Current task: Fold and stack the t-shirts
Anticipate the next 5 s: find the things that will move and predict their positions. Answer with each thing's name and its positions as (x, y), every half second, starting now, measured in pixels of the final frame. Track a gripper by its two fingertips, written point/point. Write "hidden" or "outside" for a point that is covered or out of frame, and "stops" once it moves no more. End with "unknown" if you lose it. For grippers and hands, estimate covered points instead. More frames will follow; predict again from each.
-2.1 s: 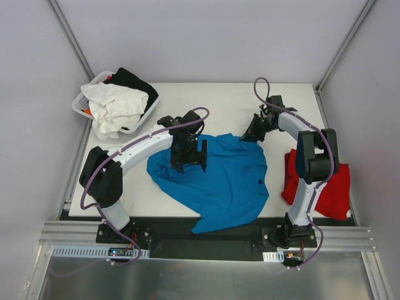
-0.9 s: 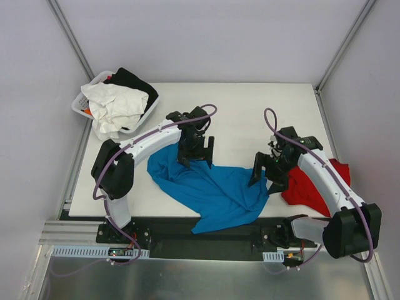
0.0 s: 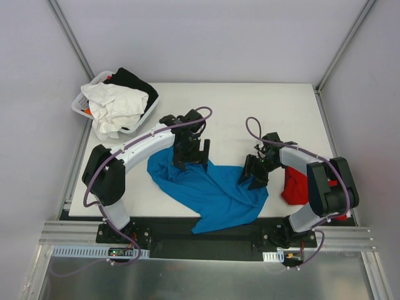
blue t-shirt: (208, 186) (208, 186) (208, 186) (208, 186) (208, 186) (209, 185) (213, 181) (219, 174) (221, 170) stops
robot's left gripper: (187, 171)/(207, 170) (188, 169)/(208, 169) (189, 169)/(209, 169) (188, 168)/(209, 169) (188, 169)/(209, 169) (188, 169)/(208, 169) (188, 169)/(208, 169) (187, 171)/(207, 171) (186, 173)/(206, 173) (185, 169)/(206, 169) (179, 157)/(199, 155)
robot's right gripper: (238, 183)/(248, 188) (243, 175)/(253, 179) (255, 180)/(265, 186) (254, 181)/(263, 188) (246, 179)/(255, 185) (251, 179)/(251, 179) (254, 132)/(254, 132) (262, 109)/(262, 109) (270, 112)/(270, 112) (260, 131)/(265, 137) (243, 176)/(243, 176)

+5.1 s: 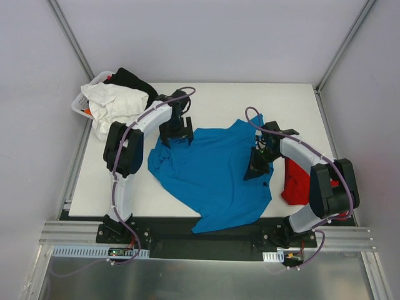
blue t-shirt: (219, 170) (213, 173) (208, 174) (205, 175) (205, 175) (206, 161) (207, 153) (207, 151) stops
robot's left gripper: (171, 148)/(190, 145) (161, 170)/(180, 169) (156, 163)/(177, 162) (166, 177)/(181, 177) (177, 186)/(177, 187) (180, 165)/(181, 165) (180, 152)/(182, 152) (180, 158)/(198, 157) (179, 184)/(197, 185) (187, 186)/(205, 187) (187, 187)/(204, 188)
robot's right gripper: (244, 179)/(244, 179) (243, 181)/(243, 181) (233, 184)/(235, 185) (230, 189)/(230, 189) (228, 190)/(228, 190) (231, 165)/(231, 165) (246, 160)/(246, 160) (235, 172)/(252, 178) (241, 199)/(259, 206) (233, 198)/(248, 204) (236, 187)/(236, 187)

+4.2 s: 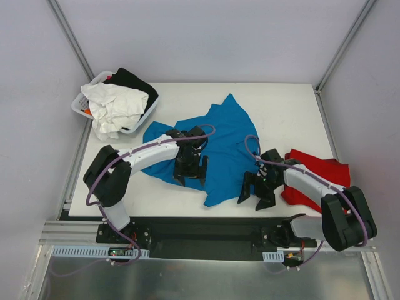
robot's left gripper: (186, 185)/(203, 186) (187, 187)/(204, 188) (189, 184)/(207, 184) (191, 183)/(208, 184) (192, 182)/(209, 183) (205, 170)/(205, 170) (200, 169)/(200, 169) (196, 163)/(197, 163) (194, 147)/(194, 147) (204, 149)/(207, 149) (209, 172)/(212, 172)
robot's right gripper: (238, 202)/(255, 208) (236, 195)/(237, 196) (235, 174)/(235, 174) (240, 188)/(250, 190) (238, 194)/(258, 197) (240, 166)/(240, 166) (243, 176)/(243, 176) (238, 165)/(238, 165) (248, 148)/(248, 148) (239, 150)/(239, 150) (216, 170)/(216, 170)

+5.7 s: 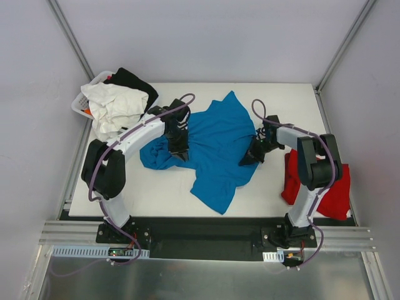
blue t-shirt: (208, 148) (208, 148) (208, 148) (208, 147) (207, 146) (207, 143) (209, 136) stops
robot's left gripper: (186, 160)/(188, 160) (180, 150)/(183, 150) (180, 159)/(182, 158) (179, 160)/(181, 160) (177, 153)/(179, 152) (178, 149)/(180, 149) (182, 144)/(184, 144) (183, 141)/(186, 141) (180, 160)/(182, 160) stops
robot's right gripper: (239, 164)/(239, 164) (250, 152)/(250, 152) (246, 165)/(246, 165) (241, 166)/(241, 166) (241, 164)/(241, 164) (242, 159)/(242, 159) (252, 146)/(252, 146) (238, 153)/(238, 153) (231, 178)/(231, 178) (241, 192)/(241, 192) (236, 183)/(236, 183)

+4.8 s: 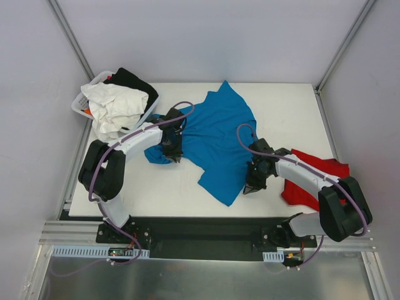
blue t-shirt: (210, 139) (210, 139) (211, 139) (214, 144) (216, 150) stops
robot's left gripper: (177, 161)/(180, 161) (177, 157)/(180, 157) (175, 156)/(177, 156) (176, 155)/(179, 155) (177, 154)/(179, 154) (189, 130)/(193, 130) (198, 139)/(200, 138) (171, 162)/(175, 161) (144, 175)/(149, 174) (144, 166)/(153, 163) (141, 157)/(151, 154)
robot's right gripper: (244, 192)/(244, 192) (220, 179)/(220, 179) (216, 181)/(216, 181) (230, 192)/(230, 192) (240, 201)/(240, 201) (225, 155)/(245, 160) (234, 133)/(250, 139) (226, 160)/(243, 164) (232, 174)/(232, 174) (231, 175)/(231, 175) (234, 177)/(234, 177)

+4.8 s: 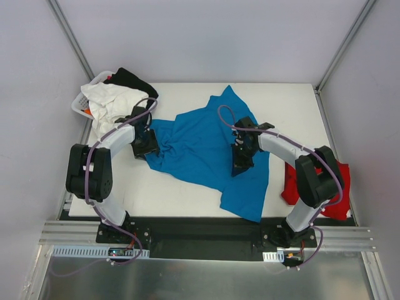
robot's left gripper: (146, 158)/(157, 155) (136, 158)/(146, 154) (146, 156)/(155, 153) (151, 154)/(152, 153) (145, 144)/(146, 143) (144, 171)/(145, 170) (145, 174)/(158, 169) (147, 163)/(157, 160) (152, 138)/(160, 135) (153, 135)/(158, 133) (138, 116)/(147, 112)

